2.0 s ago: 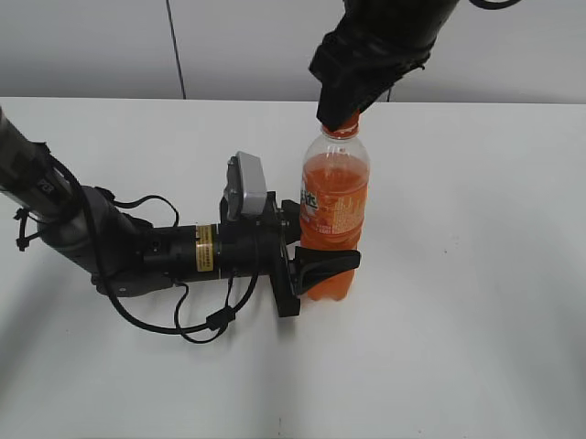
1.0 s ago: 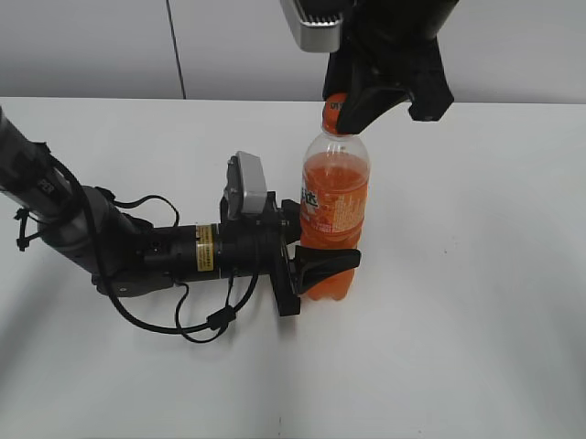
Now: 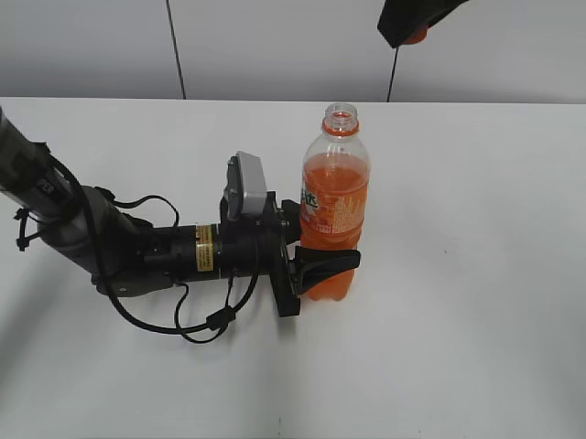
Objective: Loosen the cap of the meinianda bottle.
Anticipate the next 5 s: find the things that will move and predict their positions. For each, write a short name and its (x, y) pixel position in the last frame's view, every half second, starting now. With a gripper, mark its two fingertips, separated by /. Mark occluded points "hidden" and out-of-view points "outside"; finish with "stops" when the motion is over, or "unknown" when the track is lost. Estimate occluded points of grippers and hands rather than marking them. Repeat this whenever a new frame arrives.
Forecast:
orange bottle cap: (411, 30) (462, 129) (495, 213) (474, 246) (466, 254) stops
robot's left gripper: (347, 236)/(355, 261) (347, 236)/(355, 261) (347, 236)/(355, 261) (347, 236)/(355, 261) (347, 236)/(355, 261) (346, 236)/(356, 264) (344, 222)/(358, 257) (357, 144)/(374, 174) outside (156, 17)/(204, 15) (26, 111)/(77, 107)
robot's right gripper: (397, 34)/(420, 20) (516, 90)/(541, 87) (476, 228)/(497, 226) (466, 247)/(485, 245) (457, 251)/(495, 247) (457, 254)/(496, 250) (458, 256)/(497, 252) (458, 256)/(497, 251) (457, 244)/(497, 240) (469, 210)/(512, 207) (491, 193)/(537, 189)

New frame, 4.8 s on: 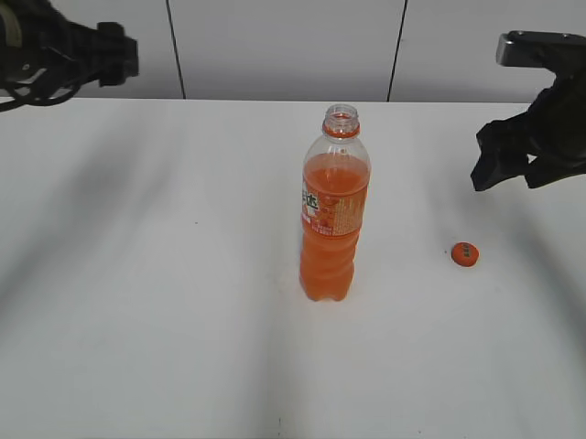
robot's left gripper: (72, 66)/(125, 64) outside/(47, 159) outside/(28, 173) outside outside outside outside stops
robot's right gripper: (479, 185)/(525, 182) (505, 196)/(552, 191) (552, 198)/outside (567, 187)/outside outside outside outside stops

